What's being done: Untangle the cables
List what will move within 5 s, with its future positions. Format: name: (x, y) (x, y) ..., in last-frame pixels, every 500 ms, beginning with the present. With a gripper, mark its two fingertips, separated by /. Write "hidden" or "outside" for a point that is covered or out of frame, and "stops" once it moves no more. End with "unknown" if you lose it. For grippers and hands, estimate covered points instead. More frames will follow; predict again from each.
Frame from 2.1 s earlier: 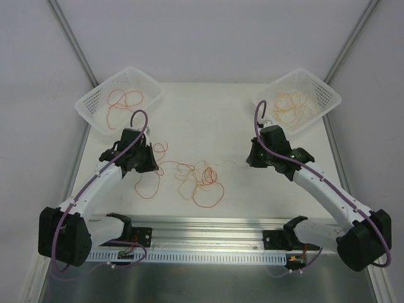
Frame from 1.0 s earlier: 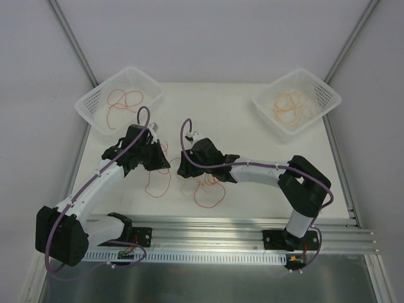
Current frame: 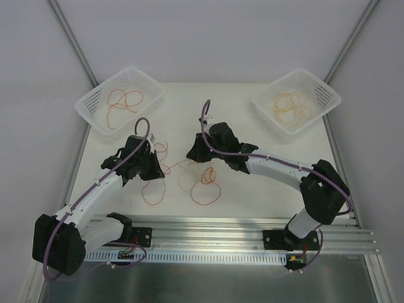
red cable: (162, 173) (163, 172) (168, 167) (195, 165) (197, 165) (197, 165) (196, 162) (196, 160) (196, 160) (177, 144) (149, 126)
red cable: (208, 182) (191, 170) (206, 169) (214, 164) (215, 164) (215, 165) (215, 164) (216, 163) (216, 163) (230, 167) (235, 176)
yellow cable: (193, 173) (191, 162) (209, 164) (222, 169) (223, 170) (222, 170) (222, 169) (223, 169) (223, 168) (235, 174) (241, 180)
yellow cable: (198, 166) (193, 157) (212, 159) (230, 164) (231, 165) (231, 165) (230, 164) (232, 164) (234, 163) (258, 170) (268, 179)
robot's left gripper: (163, 175)/(164, 175) (166, 179)/(167, 179) (175, 174)/(175, 175) (179, 176)/(180, 176) (189, 174)/(202, 183) (198, 169)/(208, 183) (205, 171)/(208, 178) (207, 174)/(207, 175) (205, 174)/(205, 175) (168, 143)/(168, 143) (153, 111)/(154, 111)
robot's right gripper: (187, 156)/(187, 156) (202, 144)/(202, 144) (227, 144)/(227, 144) (234, 140)/(245, 145) (234, 155)/(246, 155) (231, 162)/(242, 162) (231, 163)/(242, 163) (229, 162)/(240, 162) (232, 160)/(233, 160) (260, 157)/(260, 157) (270, 171)/(270, 171)

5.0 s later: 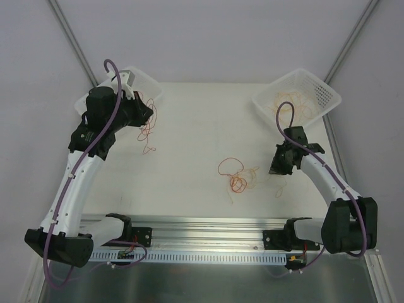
red cable: (147, 125) (157, 117) (143, 95) (121, 89) (125, 107) stops
red cable: (235, 177) (236, 177) (236, 177) (236, 177) (236, 177) (234, 177) (212, 176) (201, 176) (201, 177) (195, 176) (176, 171)
yellow cable: (242, 181) (243, 182) (243, 182) (243, 182) (243, 182) (241, 182) (216, 181) (204, 180) (203, 179) (201, 176) (199, 168)
yellow cable: (269, 179) (265, 178) (265, 178) (265, 178) (265, 178) (262, 178) (239, 175) (227, 174) (226, 174) (229, 171) (241, 164)
robot's left gripper: (151, 110)/(152, 110) (152, 104)/(153, 104) (132, 51)/(132, 51) (111, 66)/(117, 64) (117, 93)/(139, 87) (167, 154)/(187, 157) (169, 169)/(188, 169) (180, 163)/(194, 162) (191, 169)/(198, 169) (192, 169)/(192, 169) (152, 157)/(153, 157)
robot's right gripper: (270, 172)/(270, 172) (255, 167)/(272, 172) (253, 167)/(273, 169) (255, 170)/(276, 171) (256, 170)/(277, 172) (239, 179)/(258, 180) (217, 180)/(234, 176) (221, 172)/(236, 172) (217, 172)/(231, 172) (220, 174)/(222, 174) (270, 150)/(270, 150)

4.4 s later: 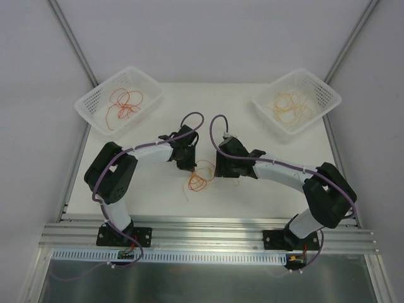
red cable: (200, 177) (182, 172) (163, 167) (144, 163) (133, 161) (138, 161) (158, 166) (159, 173) (158, 175) stops
yellow cable: (201, 179) (200, 171) (198, 163) (195, 156) (194, 161) (195, 167) (196, 172) (195, 176) (194, 177) (195, 177) (197, 175)
yellow cable: (225, 173) (238, 166) (250, 160) (263, 154) (269, 155) (265, 163) (251, 174) (251, 174) (251, 174) (251, 174) (248, 175)
robot's left gripper: (193, 170)/(194, 170) (163, 160)/(163, 160) (137, 156)/(138, 156) (128, 158)/(128, 158) (108, 160)/(108, 159) (120, 152)/(120, 152) (147, 155)/(148, 154) (149, 163)/(149, 163) (148, 168)/(149, 167) (148, 170)/(149, 170) (148, 171)/(148, 171)
robot's right gripper: (215, 174)/(224, 174) (249, 161)/(249, 161) (307, 130)/(307, 130) (330, 131)/(330, 131) (344, 130)/(344, 130) (287, 161)/(293, 162) (225, 158)/(239, 155) (190, 158)/(200, 155) (185, 168)/(191, 164) (180, 165)/(185, 162) (183, 166)/(183, 166)

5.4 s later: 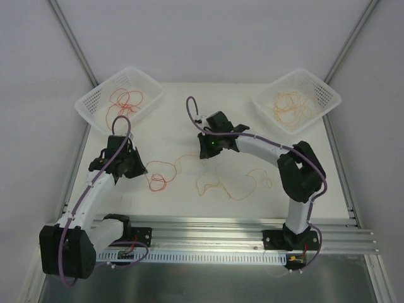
red cable: (159, 177) (152, 173) (146, 164) (140, 118) (129, 88) (131, 104) hidden (131, 103) stops
yellow cable: (199, 172) (232, 162) (259, 157) (243, 173) (239, 170) (239, 170) (238, 170) (232, 172) (193, 185) (185, 192) (184, 194)
yellow cable: (244, 184) (255, 192) (263, 201) (258, 208) (259, 206) (259, 206) (258, 206) (256, 206) (240, 212) stops
robot's left gripper: (146, 171)/(146, 171) (130, 165)/(131, 164) (134, 155)/(134, 154) (125, 98)/(126, 98) (111, 57)/(112, 57) (114, 93)/(130, 80) (155, 129)/(175, 124) (172, 172)/(192, 171) (162, 174)/(182, 172) (170, 172)/(190, 170) (172, 176)/(186, 176)
robot's right gripper: (201, 157)/(201, 157) (258, 143)/(258, 143) (277, 145)/(277, 145) (249, 160)/(262, 164) (247, 164)/(263, 167) (250, 167)/(267, 170) (250, 181)/(266, 184) (235, 183)/(249, 182) (202, 187)/(210, 184) (217, 181)/(231, 177) (220, 191)/(235, 187)

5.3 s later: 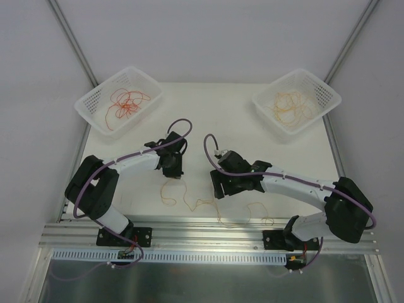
yellow cable: (184, 195) (184, 193) (184, 188) (182, 179) (190, 159) (204, 151) (199, 165) (201, 166) (203, 164) (197, 167) (171, 164)
yellow cable: (239, 212) (239, 212) (239, 213) (245, 207) (265, 186) (274, 166) (248, 175) (243, 176) (240, 172) (257, 169) (268, 165)
robot's left gripper: (178, 177)/(180, 177) (179, 173)/(179, 173) (177, 161)/(178, 161) (161, 155)/(162, 155) (133, 156)/(134, 156) (135, 159)/(136, 158) (143, 162)/(162, 158) (191, 161)/(204, 173) (214, 165)/(217, 168) (202, 163)/(202, 164) (160, 160)/(160, 160)
robot's right gripper: (216, 195)/(230, 190) (214, 195)/(228, 190) (210, 200)/(221, 195) (217, 202)/(218, 202) (268, 159)/(268, 159) (273, 146)/(273, 146) (243, 159)/(243, 159) (238, 160)/(238, 160) (236, 158)/(236, 158) (261, 153)/(261, 153) (275, 150)/(275, 150)

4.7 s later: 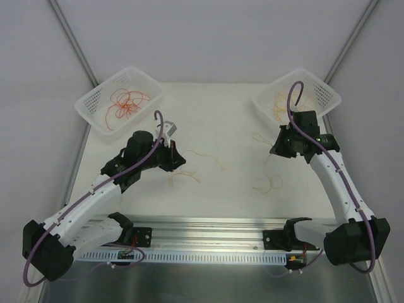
yellow cable: (192, 167) (157, 162) (164, 165) (186, 162) (198, 164) (205, 163) (231, 146) (276, 114) (290, 104) stops
yellow cable: (268, 167) (269, 164) (254, 176) (252, 177) stops
robot's left gripper: (185, 160)/(186, 160) (158, 158)/(159, 158) (168, 156)/(169, 156) (188, 144)/(189, 144) (200, 141)/(200, 141) (197, 137)/(198, 137) (175, 131)/(195, 134) (159, 166)/(180, 171) (156, 167)/(177, 172) (156, 169)/(177, 174) (152, 168)/(173, 175)
robot's right gripper: (272, 151)/(272, 151) (269, 149)/(269, 149) (235, 160)/(249, 161) (204, 165)/(217, 157) (196, 168)/(208, 157) (203, 164)/(203, 164) (234, 137)/(234, 137) (296, 84)/(296, 84) (313, 76)/(313, 76) (295, 84)/(313, 88) (268, 127)/(289, 133)

